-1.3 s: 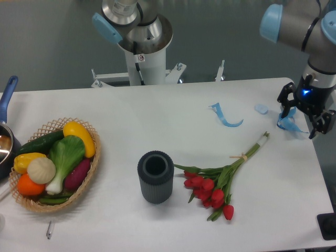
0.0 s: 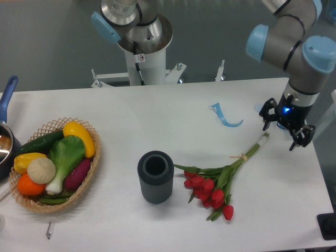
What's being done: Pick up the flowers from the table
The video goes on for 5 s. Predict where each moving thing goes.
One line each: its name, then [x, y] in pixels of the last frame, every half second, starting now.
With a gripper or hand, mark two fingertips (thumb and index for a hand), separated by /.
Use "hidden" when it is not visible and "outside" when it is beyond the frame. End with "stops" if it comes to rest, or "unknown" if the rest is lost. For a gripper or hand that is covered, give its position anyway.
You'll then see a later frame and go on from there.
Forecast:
bouquet of red tulips: [220, 178] [220, 178] [220, 178] [220, 178] [220, 178] [221, 178] [221, 178] [221, 178] [229, 177] [242, 173] [245, 154]
small metal clip: [50, 229] [50, 229] [50, 229] [50, 229] [50, 229] [50, 229] [50, 229] [50, 229] [49, 230] [43, 232] [38, 237]
human hand: outside outside outside outside outside outside outside outside outside [43, 238]/[48, 227] [44, 247]/[50, 236]
gripper: [290, 147]/[265, 129] [278, 156]/[253, 139] [264, 173]/[241, 155] [251, 172]/[229, 154] [246, 172]/[226, 154] [242, 174]/[224, 159] [239, 173]/[227, 163] [237, 172]/[229, 165] [240, 169]/[235, 166] [267, 160]/[261, 157] [256, 157]/[247, 154]

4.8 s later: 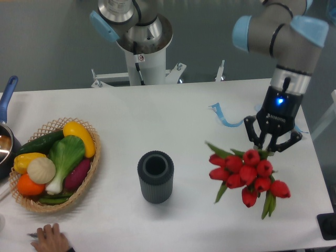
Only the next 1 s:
bouquet of red tulips: [250, 171] [239, 132] [229, 122]
human hand: [33, 244]/[39, 229] [58, 251]/[64, 245] [52, 249]/[54, 238]
gripper: [268, 163]/[259, 160] [238, 147]/[229, 142] [228, 147]/[219, 141]

